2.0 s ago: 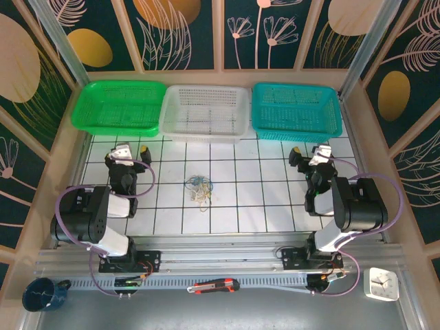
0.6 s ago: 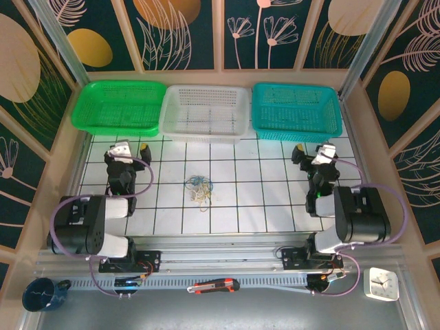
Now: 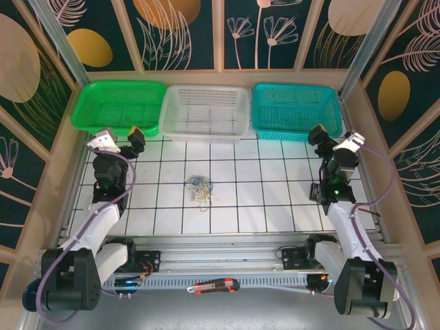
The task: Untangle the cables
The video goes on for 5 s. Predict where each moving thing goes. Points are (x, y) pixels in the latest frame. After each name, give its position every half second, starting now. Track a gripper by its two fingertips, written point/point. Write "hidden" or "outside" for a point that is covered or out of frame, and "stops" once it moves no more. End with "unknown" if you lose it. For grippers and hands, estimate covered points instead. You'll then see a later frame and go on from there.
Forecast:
tangle of blue and white cables: (199, 188) (199, 188) (199, 188) (199, 188) (199, 188) (199, 188) (198, 187) (203, 185) (208, 184) (221, 185) (221, 185)
long yellow cable: (203, 197) (203, 197) (203, 197) (203, 197) (203, 197) (204, 195) (207, 178) (211, 163) (212, 157) (214, 120) (271, 86)
short pale yellow cable: (200, 193) (200, 193) (200, 193) (200, 193) (200, 193) (200, 193) (199, 190) (205, 188) (210, 188) (223, 189) (223, 189)
robot's left gripper: (109, 135)/(133, 128) (134, 139)/(151, 133) (159, 154)/(177, 149) (157, 155)/(176, 150) (158, 155)/(176, 150) (158, 154)/(176, 149) (162, 150)/(181, 150) (184, 154)/(201, 161) (200, 157)/(217, 168) (201, 161)/(219, 170) (198, 156)/(216, 165)
robot's right gripper: (321, 127)/(340, 140) (274, 143)/(287, 147) (219, 201)/(230, 201) (202, 207)/(213, 208) (202, 208)/(210, 209) (209, 202)/(209, 202) (218, 162)/(218, 162) (220, 147)/(221, 147) (220, 142)/(220, 142) (232, 126)/(232, 126) (286, 91)/(286, 91)

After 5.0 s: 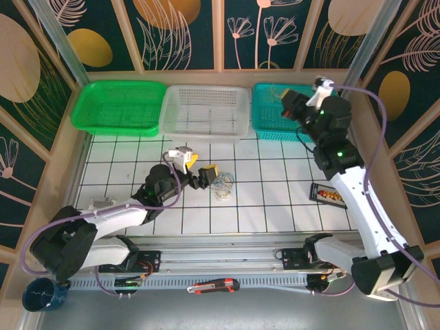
long yellow cable: (271, 86) (288, 106) (280, 114) stops
robot's left gripper: (198, 156)/(216, 165) (195, 156)/(213, 164) (194, 155)/(212, 162) (191, 155)/(210, 159) (183, 166)/(202, 165) (184, 171)/(203, 167) (182, 171)/(201, 166) (180, 169)/(199, 164) (184, 172)/(202, 168) stops
robot's right gripper: (285, 92)/(285, 92) (304, 97)/(304, 97) (293, 95)/(300, 102) (277, 100)/(285, 104) (238, 162)/(247, 163) (227, 186)/(235, 186) (207, 192)/(214, 191) (224, 156)/(232, 155) (214, 182)/(220, 180) (216, 194)/(223, 192) (218, 194)/(224, 192)

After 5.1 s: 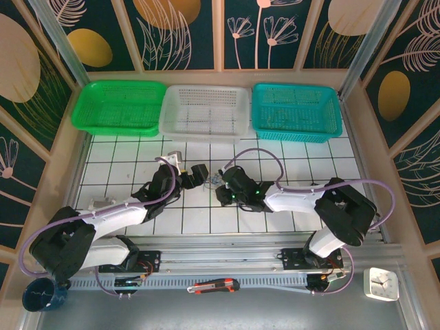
tangle of blue and white cables: (221, 185) (222, 182) (224, 180) stops
robot's left gripper: (186, 171)/(204, 167) (186, 171)/(205, 167) (187, 172)/(205, 168) (188, 171)/(207, 166) (193, 174)/(209, 171) (204, 183)/(214, 181) (211, 188)/(217, 187) (211, 188)/(217, 188) (216, 188)/(217, 188) (219, 180)/(219, 180) (221, 173)/(222, 173)
robot's right gripper: (219, 193)/(221, 192) (217, 183)/(218, 183) (231, 178)/(231, 178) (237, 189)/(242, 188) (234, 178)/(242, 178) (232, 177)/(240, 177) (229, 175)/(237, 175) (229, 175)/(237, 175) (229, 174)/(237, 175) (227, 173)/(235, 174) (227, 180)/(234, 181)

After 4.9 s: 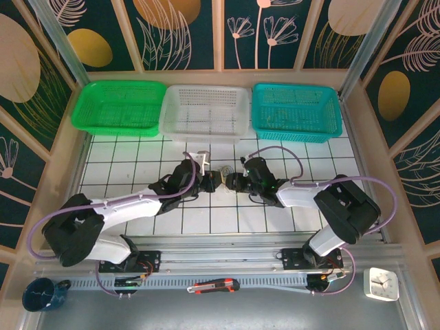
tangle of blue and white cables: (226, 179) (225, 177) (217, 180) (210, 178) (205, 177) stops
short pale yellow cable: (228, 182) (226, 180) (219, 183) (211, 182) (207, 181) (207, 181) (207, 181) hidden hidden hidden hidden
robot's left gripper: (221, 175)/(221, 175) (222, 171)/(223, 171) (222, 165)/(224, 165) (195, 166)/(209, 163) (178, 182)/(195, 175) (182, 181)/(194, 176) (164, 169)/(180, 160) (156, 165)/(171, 153) stops
robot's right gripper: (227, 180)/(234, 181) (228, 179)/(235, 180) (232, 174)/(239, 175) (235, 173)/(242, 173) (226, 173)/(233, 173) (214, 174)/(220, 173) (196, 175)/(203, 173) (184, 181)/(190, 178) (185, 185)/(191, 182) stops

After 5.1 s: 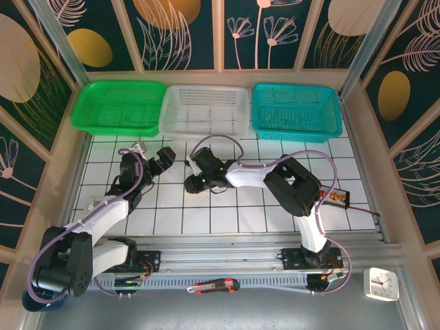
tangle of blue and white cables: (205, 177) (205, 177) (205, 177) (205, 174) (206, 171) (206, 168) (204, 169) (203, 171) (203, 173) stops
robot's left gripper: (156, 161)/(171, 151) (156, 161)/(171, 150) (156, 160)/(171, 149) (157, 160)/(172, 149) (162, 159)/(176, 150) (185, 169)/(199, 164) (178, 166)/(194, 160) (177, 168)/(193, 161) (177, 164)/(195, 158) (176, 163)/(194, 157) (173, 162)/(191, 155)
robot's right gripper: (187, 187)/(192, 185) (189, 190)/(194, 186) (193, 188)/(193, 188) (190, 183)/(191, 182) (204, 160)/(204, 160) (206, 153)/(206, 153) (212, 157)/(216, 157) (212, 169)/(216, 168) (205, 187)/(208, 186) (203, 169)/(209, 166) (204, 176)/(209, 174)

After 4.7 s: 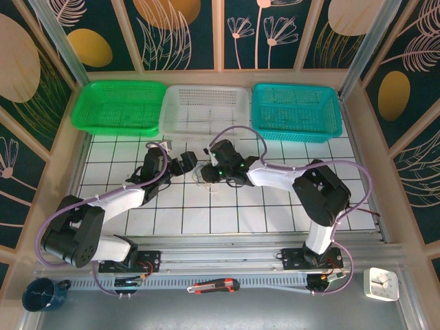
short pale yellow cable: (206, 179) (206, 179) (204, 178) (205, 164) (213, 147) (269, 112) (279, 116) stops
robot's left gripper: (175, 163)/(193, 156) (173, 162)/(191, 154) (173, 161)/(190, 154) (173, 162)/(191, 155) (174, 163)/(191, 156) (175, 163)/(193, 156) (175, 161)/(192, 154) (175, 161)/(192, 155) (179, 167)/(197, 162) (178, 173)/(197, 168) (179, 174)/(198, 169)
robot's right gripper: (204, 173)/(210, 171) (203, 175)/(207, 173) (204, 169)/(204, 169) (212, 151)/(212, 151) (217, 143)/(218, 143) (279, 108)/(279, 108) (284, 103)/(290, 107) (259, 120)/(265, 123) (224, 178)/(232, 180) (215, 178)/(224, 184) (213, 181)/(220, 188)

